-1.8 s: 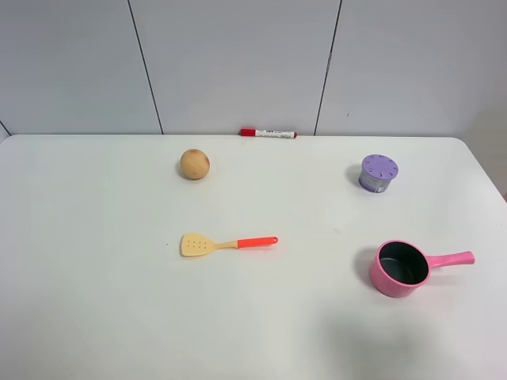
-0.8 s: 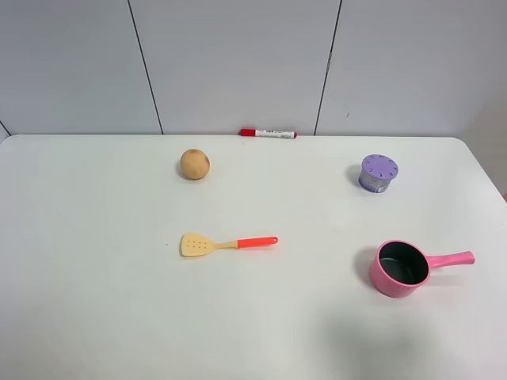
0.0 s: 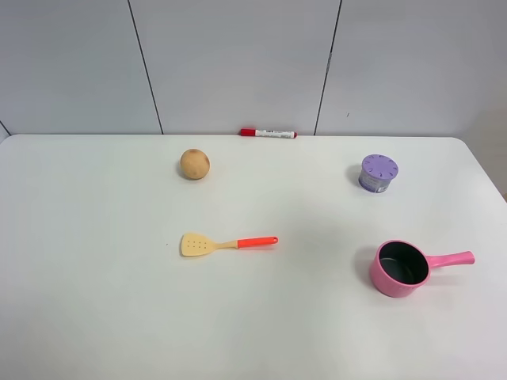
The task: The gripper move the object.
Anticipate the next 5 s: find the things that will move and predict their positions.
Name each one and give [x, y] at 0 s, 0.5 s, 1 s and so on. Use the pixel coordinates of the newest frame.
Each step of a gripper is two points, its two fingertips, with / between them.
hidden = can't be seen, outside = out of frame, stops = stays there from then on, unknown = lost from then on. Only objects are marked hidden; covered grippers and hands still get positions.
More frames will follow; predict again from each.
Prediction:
purple-lidded round container: [378, 173] [378, 173] [378, 173] [378, 173] [378, 173] [378, 173] [378, 173] [378, 173] [377, 173] [374, 165] [310, 148]
black robot gripper: outside outside [410, 130]/[470, 132] [384, 151]/[436, 153] [375, 162]/[423, 162] [369, 167]/[415, 165] [361, 174]/[407, 167] [358, 178]/[403, 171] [356, 181]/[398, 176] [356, 175]/[392, 171] [293, 161]/[316, 161]

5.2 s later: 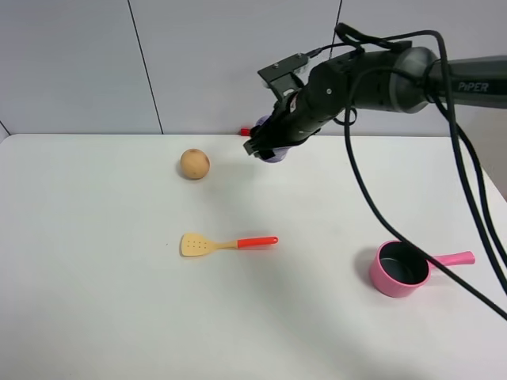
purple-lidded round container: [272, 139] [230, 184] [229, 201] stops
black robot gripper: [255, 155]/[269, 158] [212, 203]/[227, 206] [212, 219]/[227, 222] [208, 221]/[224, 225] [220, 199]/[236, 202] [232, 178]/[248, 179] [244, 156]/[260, 157] [389, 110]/[410, 106] outside outside outside

